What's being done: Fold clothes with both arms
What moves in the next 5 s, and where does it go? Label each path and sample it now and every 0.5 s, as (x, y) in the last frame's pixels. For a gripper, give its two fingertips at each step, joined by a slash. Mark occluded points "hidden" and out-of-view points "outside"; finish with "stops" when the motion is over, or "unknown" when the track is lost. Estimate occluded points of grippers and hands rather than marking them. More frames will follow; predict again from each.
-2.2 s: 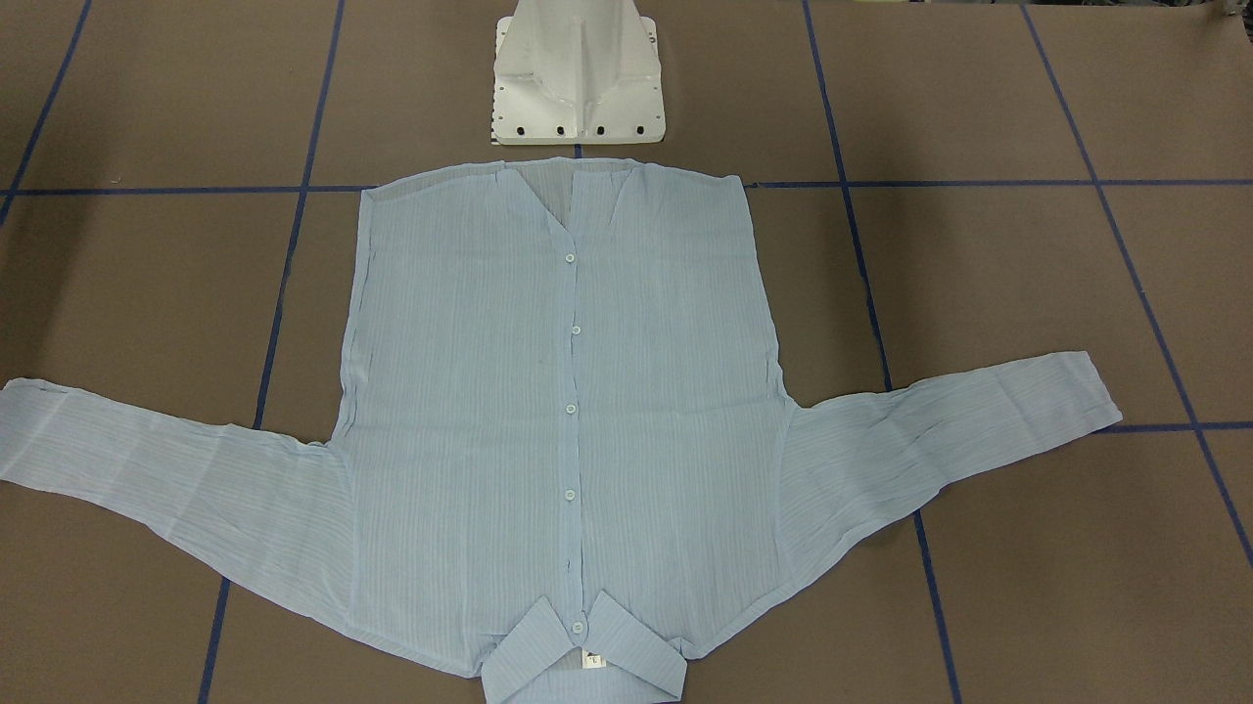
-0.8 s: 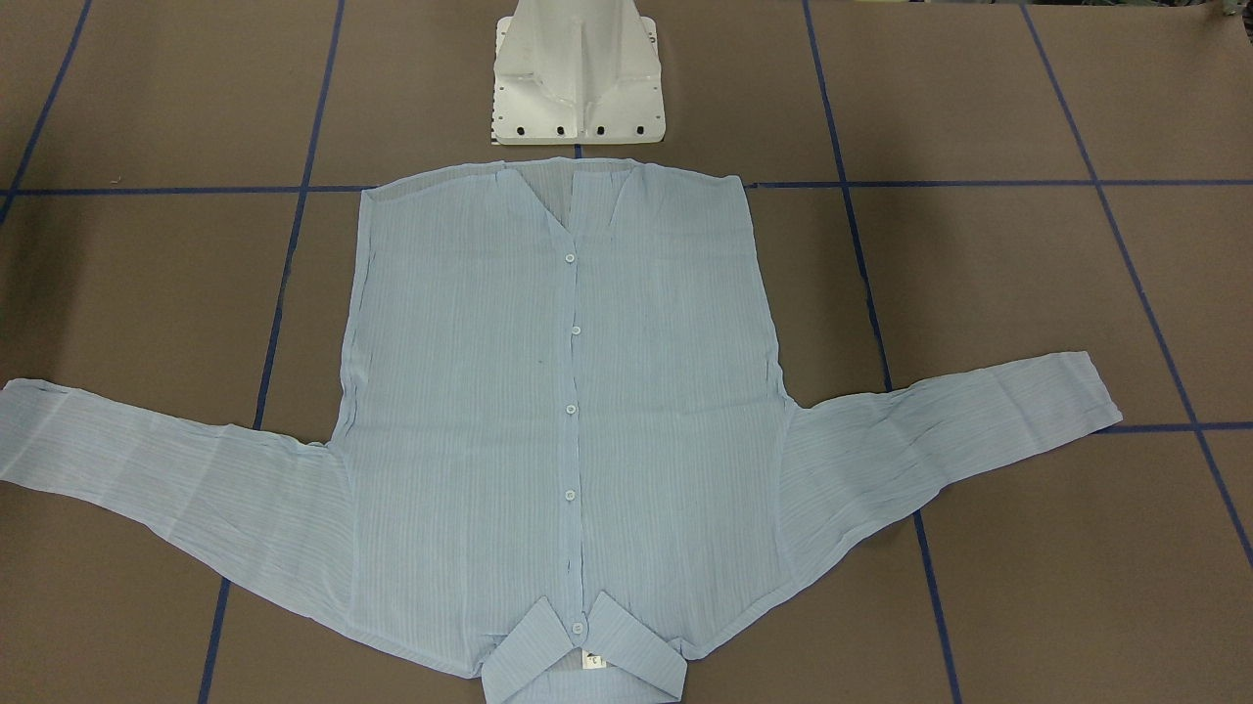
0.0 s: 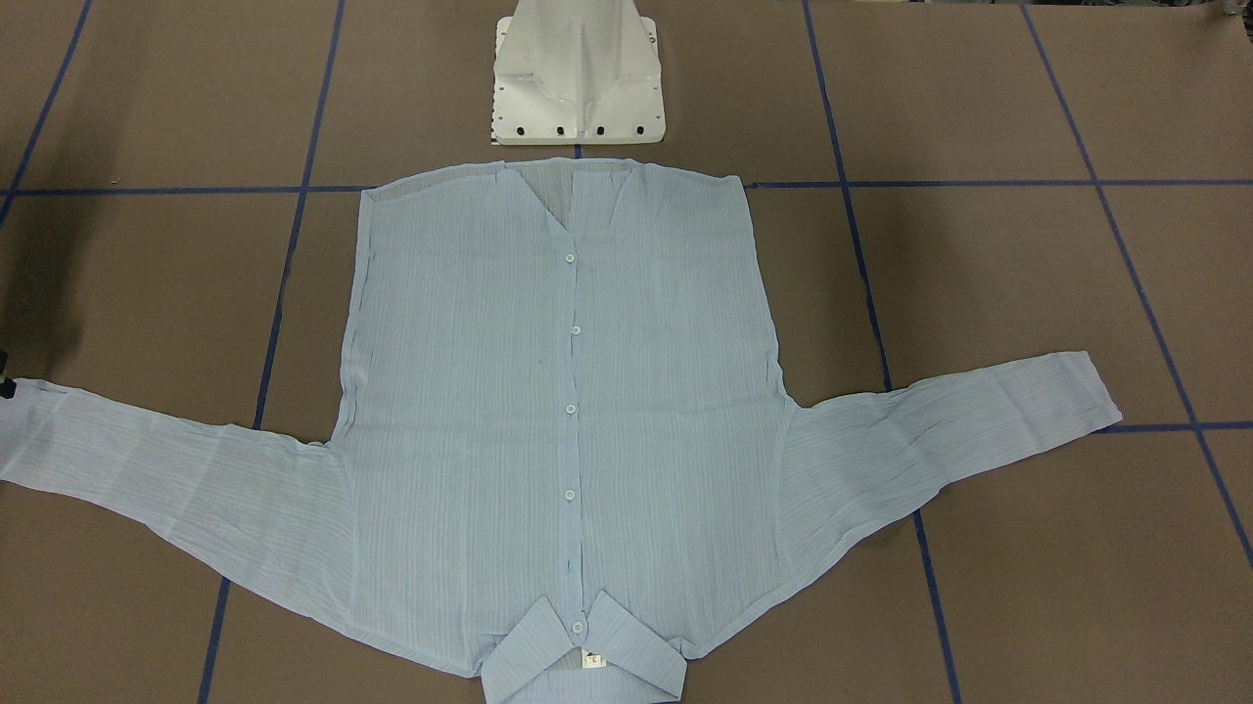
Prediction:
light blue button-up shirt: (562, 430) (562, 430) (562, 430) (562, 430) (574, 430) (592, 430) (609, 430) (617, 428) stops
robot's left gripper: outside outside outside outside outside outside outside outside outside outside outside/(1188, 361)
robot's right gripper: (7, 395)/outside (38, 397)/outside (22, 407)/(5, 411) (24, 408)/(23, 409) (141, 422)/(140, 423) (425, 407)/(424, 408) (570, 411)/(569, 412) (651, 419)/(649, 420) (709, 410)/(684, 422) (738, 389)/(668, 417) (701, 371)/(623, 389)

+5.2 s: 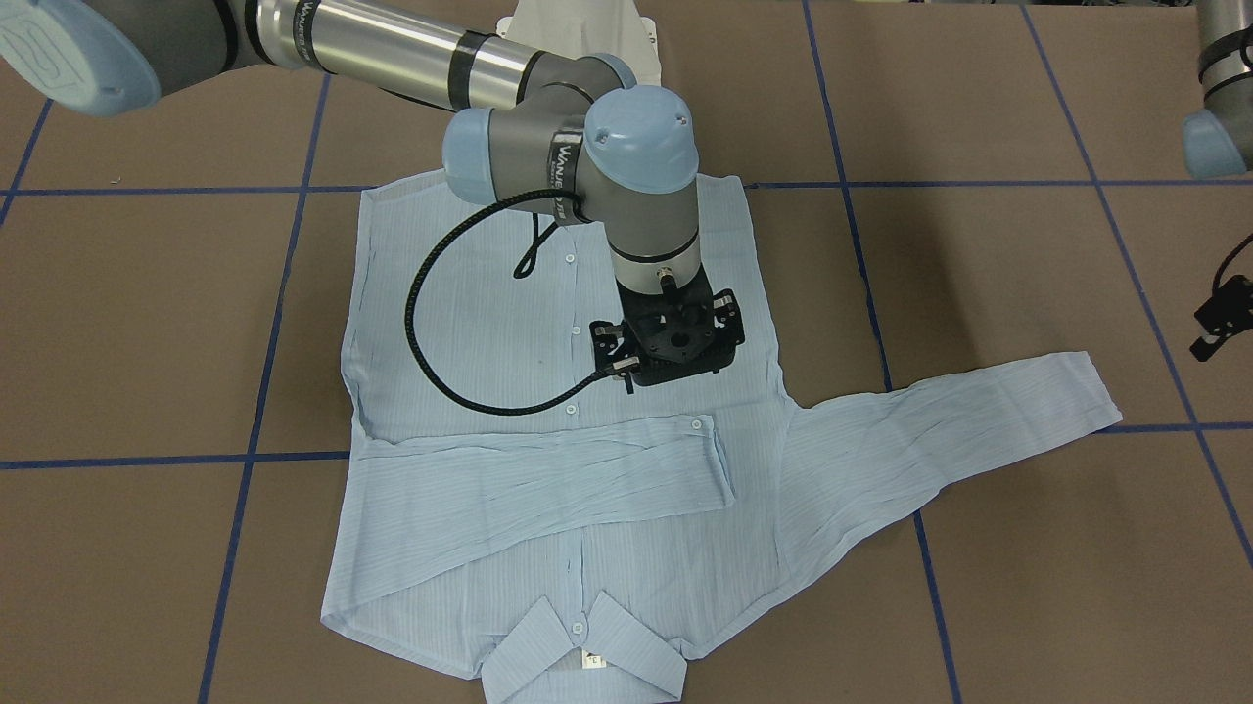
light blue button-up shirt: (619, 426) (619, 426) (619, 426) (619, 426) (619, 426) (616, 426) (613, 426) (598, 426) (582, 425) (570, 424) (570, 424)
robot's left gripper: (1207, 374)/(1142, 375) (1154, 390)/(1097, 394) (1132, 402)/(1083, 405) (1125, 403)/(1091, 405) (1108, 405)/(1104, 405) (1099, 402)/(1098, 402) (1047, 382)/(1047, 382) (913, 381)/(913, 381) (703, 331)/(703, 331) (621, 358)/(621, 358) (558, 368)/(557, 368)
robot's right gripper: (656, 375)/(574, 392) (532, 385)/(446, 407) (486, 387)/(398, 411) (481, 385)/(393, 409) (469, 384)/(381, 407) (463, 385)/(376, 408) (405, 392)/(315, 412) (255, 408)/(161, 428) (134, 413)/(36, 433) (121, 412)/(24, 431) (117, 410)/(20, 428)

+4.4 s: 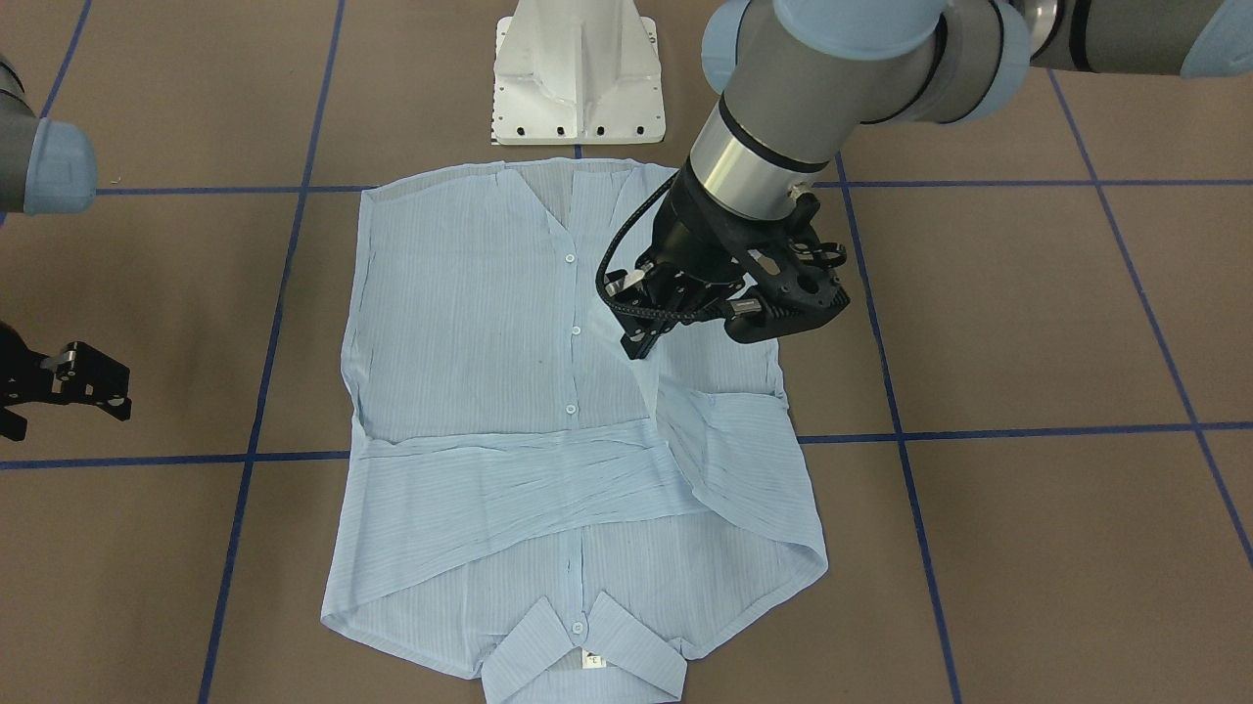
robot's left gripper: (631, 351)/(630, 351) (577, 366)/(576, 366) (506, 396)/(506, 396) (477, 423)/(477, 423) (444, 393)/(415, 399) (516, 384)/(452, 392) (647, 274)/(583, 276) (722, 193)/(656, 187) (730, 184)/(664, 177) stops
robot's right gripper: (122, 413)/(25, 432) (118, 411)/(20, 429) (115, 409)/(18, 427) (117, 409)/(21, 426) (130, 401)/(37, 419) (189, 369)/(102, 387) (340, 275)/(264, 286) (388, 227)/(323, 231) (381, 219)/(320, 220) (380, 214)/(337, 216) (379, 208)/(354, 209)

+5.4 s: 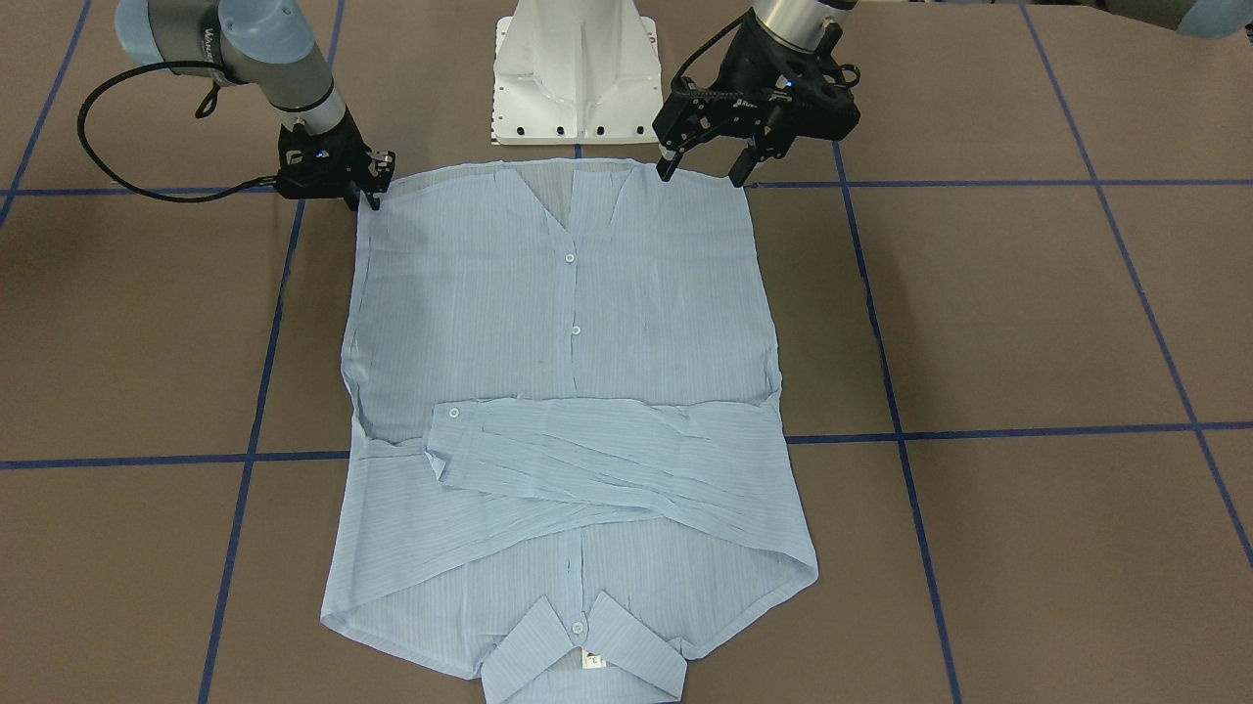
robot's left gripper: (729, 186)/(662, 180) (730, 189)/(663, 183) (747, 194)/(683, 193) (748, 174)/(693, 181) (754, 182)/(713, 190) (756, 192)/(719, 200) (752, 196)/(723, 202) (744, 196)/(727, 200) (729, 194)/(728, 194) (739, 197)/(739, 197) (755, 201)/(755, 201)
robot's right gripper: (377, 208)/(356, 209) (374, 204)/(374, 204) (383, 195)/(383, 195) (384, 197)/(384, 197) (383, 198)/(383, 198) (379, 200)/(379, 200) (376, 202)/(376, 202) (375, 203)/(375, 203) (369, 207)/(369, 207) (355, 210)/(355, 210) (352, 210)/(352, 210)

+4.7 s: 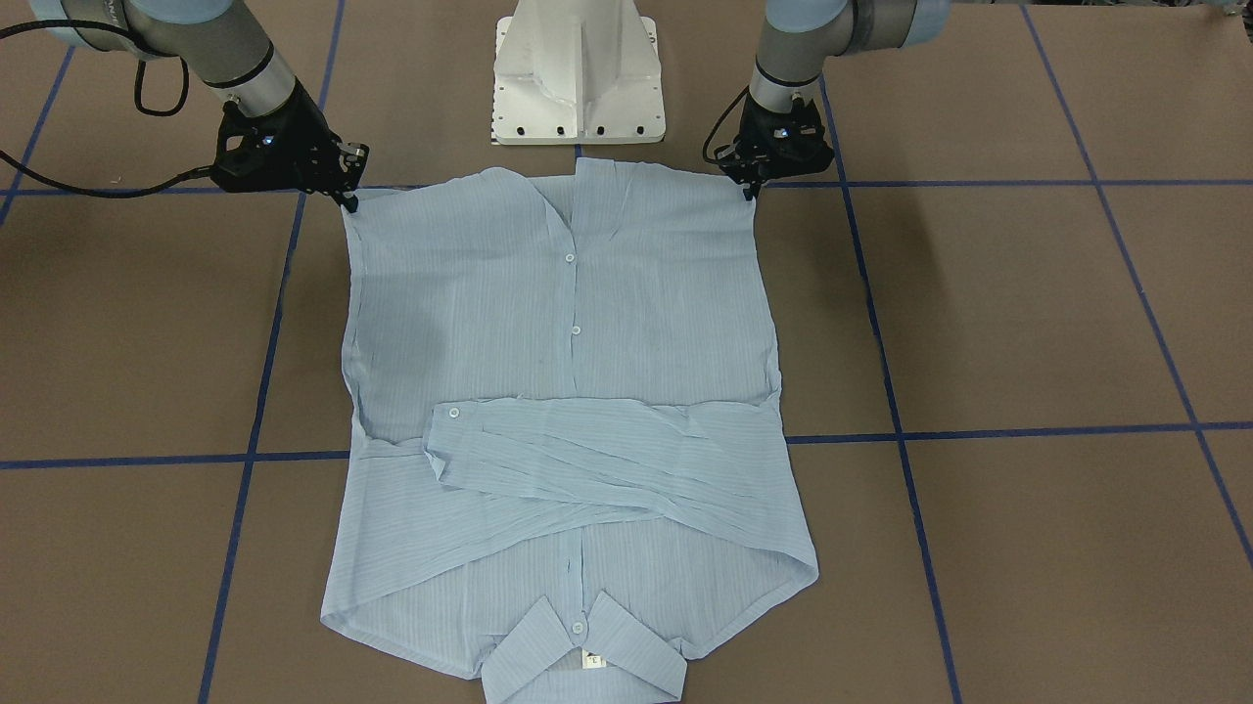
light blue button-up shirt: (566, 426) (566, 430) (567, 433) (568, 450) (569, 481) (570, 498) (570, 506) (571, 515) stops
robot's left gripper: (747, 199)/(746, 199) (756, 200)/(755, 200) (751, 190)/(750, 190) (778, 216)/(777, 216) (797, 281)/(796, 281) (817, 395)/(816, 395) (825, 493)/(825, 493) (832, 545)/(832, 545) (852, 556)/(851, 556) (860, 553)/(843, 559) (888, 538)/(829, 561)
robot's right gripper: (353, 210)/(353, 210) (352, 211)/(352, 211) (347, 228)/(347, 228) (333, 278)/(333, 278) (307, 366)/(307, 366) (317, 444)/(317, 444) (317, 491)/(317, 491) (310, 537)/(310, 537) (318, 561)/(318, 561) (320, 571)/(320, 571) (334, 575)/(297, 568)

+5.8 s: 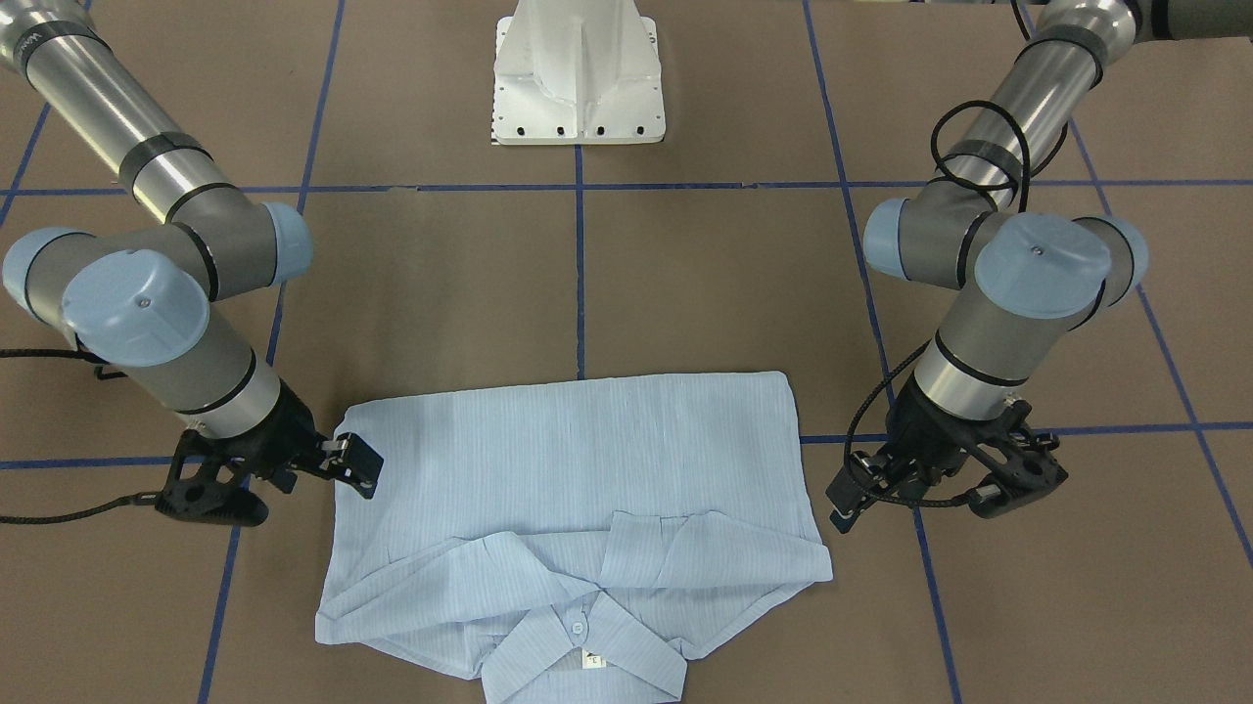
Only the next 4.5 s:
light blue button-up shirt: (570, 520) (570, 520) (566, 518) (522, 486) (477, 453) (443, 375) (411, 290) (401, 264) stops
robot's left gripper: (903, 497)/(840, 518) (903, 495)/(840, 515) (904, 495)/(841, 516) (907, 495)/(844, 516) (917, 469)/(855, 489) (914, 435)/(853, 457) (891, 423)/(830, 441) (785, 360)/(722, 371) (681, 294)/(622, 307) (633, 286)/(580, 300)
robot's right gripper: (377, 455)/(306, 453) (385, 431)/(318, 429) (374, 427)/(347, 427) (359, 398)/(358, 398) (303, 308)/(302, 308) (301, 149)/(300, 149) (356, 45)/(352, 47) (438, 97)/(388, 125) (403, 147)/(337, 178) (375, 150)/(308, 181)

